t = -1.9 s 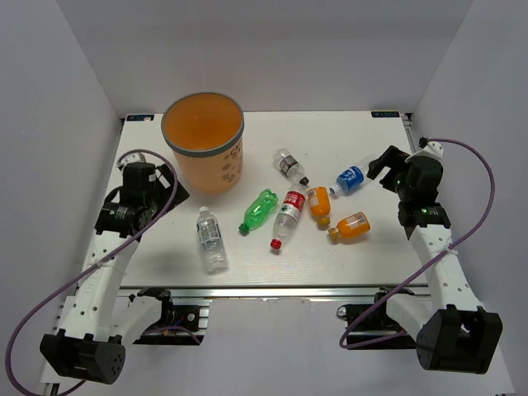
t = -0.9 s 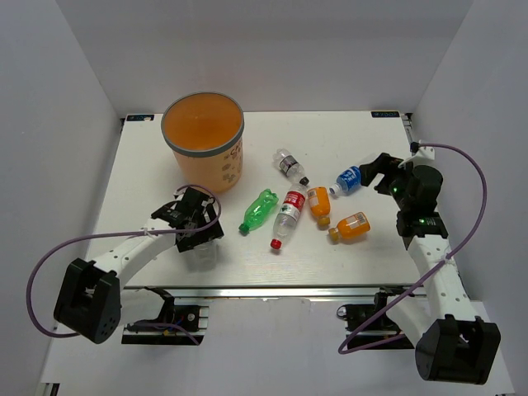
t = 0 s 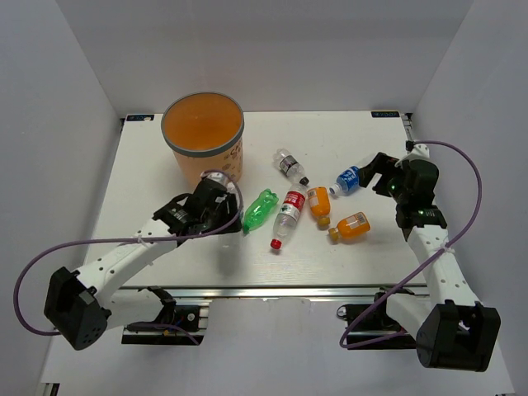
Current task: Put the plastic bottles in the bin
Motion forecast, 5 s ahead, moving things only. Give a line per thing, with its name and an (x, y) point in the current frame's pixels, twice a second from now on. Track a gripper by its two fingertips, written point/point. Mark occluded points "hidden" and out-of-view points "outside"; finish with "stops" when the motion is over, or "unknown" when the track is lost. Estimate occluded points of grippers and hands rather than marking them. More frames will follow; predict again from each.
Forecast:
large clear bottle with white cap: (225, 206) (265, 107) hidden hidden (212, 137) (212, 137) (212, 137) hidden hidden hidden (212, 137)
green bottle: (259, 210) (259, 210) (259, 210) (259, 210) (259, 210) (259, 210) (261, 207) (262, 162) (224, 101) hidden hidden
robot's left gripper: (222, 227)/(241, 226) (254, 122)/(276, 121) (190, 106)/(211, 100) (184, 115)/(213, 107) (244, 150)/(272, 157) (242, 201)/(266, 208) (250, 212)/(266, 218) (256, 179)/(274, 186) (203, 113)/(224, 108) (202, 125)/(228, 120) (265, 194)/(289, 202)
robot's right gripper: (358, 170)/(381, 176) (350, 169)/(372, 171) (349, 170)/(371, 171) (348, 170)/(370, 170) (352, 174)/(374, 177) (352, 176)/(374, 180) (351, 177)/(373, 180) (341, 182)/(361, 181) (340, 181)/(360, 178) (341, 180)/(361, 178) (349, 178)/(371, 181)

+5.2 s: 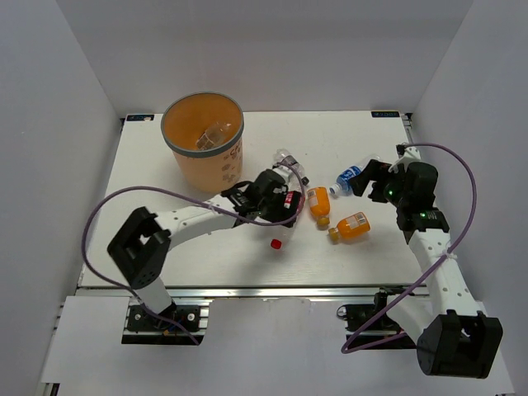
red-label clear bottle: (289, 215) (289, 210) (262, 142) (212, 130) (207, 136) hidden (215, 142) (215, 142) (215, 142) hidden hidden
orange juice bottle: (319, 206) (321, 205) (320, 205) (315, 206) (309, 207) (302, 209) (296, 214) (284, 237) (278, 255) (276, 271) (270, 253)
robot's left gripper: (270, 209)/(294, 218) (278, 215)/(291, 220) (253, 160)/(269, 162) (182, 119)/(198, 114) (178, 109)/(207, 101) (235, 144)/(262, 142) (276, 200)/(300, 200) (284, 214)/(306, 211) (263, 201)/(287, 198) (244, 160)/(271, 157) (217, 154)/(246, 150)
robot's right gripper: (350, 180)/(372, 183) (349, 183)/(371, 187) (346, 181)/(367, 185) (320, 191)/(342, 191) (312, 201)/(335, 198) (332, 200)/(357, 202) (346, 197)/(373, 201) (345, 200)/(372, 205) (296, 227)/(314, 212) (275, 280)/(277, 254) (270, 272)/(273, 252)

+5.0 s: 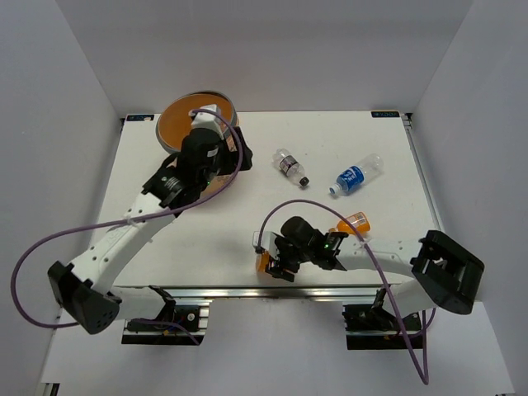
small black-label bottle: (290, 167) (290, 167) hidden (290, 167) (290, 167) (290, 167) (290, 167) (290, 166) (289, 164) (286, 149) (265, 76)
orange juice bottle: (274, 264) (231, 141) (196, 105) hidden hidden hidden hidden (186, 144) (186, 144) (186, 144) hidden
robot's left gripper: (221, 156)/(250, 152) (158, 161)/(186, 144) (152, 168)/(179, 149) (153, 168)/(180, 150) (154, 167)/(182, 149) (157, 156)/(186, 139) (220, 151)/(248, 145) (280, 167)/(306, 162) (280, 177)/(302, 171) (282, 164)/(298, 163) (248, 93)/(269, 92)
robot's right gripper: (272, 275)/(274, 255) (236, 152)/(250, 132) (192, 121)/(211, 103) (209, 121)/(225, 105) (208, 126)/(224, 110) (209, 103)/(226, 85) (313, 147)/(338, 143) (386, 165)/(411, 178) (387, 170)/(413, 183) (382, 171)/(409, 183) (372, 176)/(397, 186)

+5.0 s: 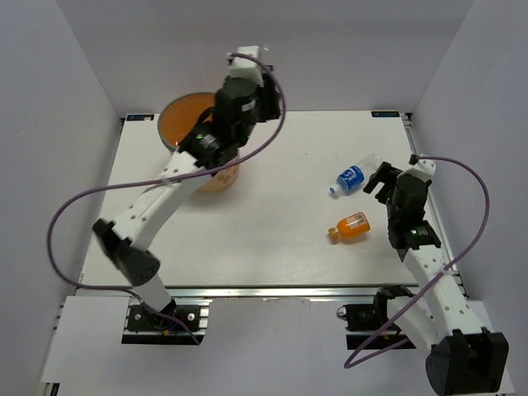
small black-label bottle: (265, 76) hidden (200, 134) (200, 134) (199, 135) (199, 135) (199, 135) (199, 135) (199, 135) hidden (199, 135)
blue-label clear bottle: (356, 175) (356, 175) (356, 175) (356, 175) (358, 176) (341, 146) (304, 170) (298, 179) (294, 178) (234, 113) (195, 117)
robot's left gripper: (258, 96)/(278, 95) (180, 117)/(209, 109) (175, 112)/(205, 103) (177, 154)/(205, 144) (183, 161)/(210, 152) (193, 161)/(219, 155) (262, 166)/(281, 171) (272, 162)/(293, 167) (284, 161)/(299, 164) (224, 96)/(244, 92) (160, 101)/(180, 88)
robot's right gripper: (373, 176)/(399, 185) (365, 177)/(389, 187) (359, 172)/(381, 184) (355, 167)/(375, 180) (352, 171)/(369, 183) (330, 141)/(345, 141) (289, 177)/(296, 162) (281, 187)/(286, 172) (281, 192)/(290, 172) (325, 181)/(350, 181) (356, 217)/(382, 228)

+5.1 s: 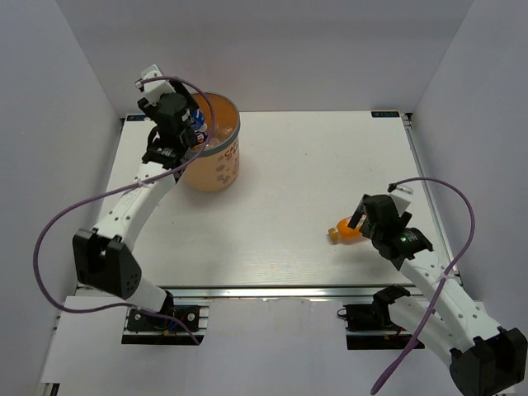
blue-label clear bottle: (191, 118) (188, 138) (185, 137) (184, 136) (184, 136) (184, 136) (184, 136) (184, 136) (184, 136) hidden (184, 136)
orange juice bottle: (350, 228) (350, 228) (351, 229) (338, 212) (320, 197) (313, 191) (314, 186) (316, 180) (235, 111) (213, 113) (204, 131)
robot's left gripper: (160, 103)/(180, 91) (156, 98)/(182, 82) (166, 93)/(197, 87) (229, 145)/(251, 147) (301, 202)/(317, 216) (302, 198)/(323, 209) (306, 199)/(317, 204) (306, 195)/(317, 200) (239, 133)/(253, 134) (195, 125)/(224, 118) (153, 111)/(182, 98)
robot's right gripper: (356, 219)/(382, 230) (351, 222)/(373, 237) (347, 217)/(363, 230) (337, 207)/(352, 215) (315, 188)/(328, 196) (308, 185)/(318, 193) (311, 176)/(320, 185) (314, 174)/(326, 185) (346, 173)/(364, 186) (346, 180)/(367, 191) (348, 183)/(371, 193)

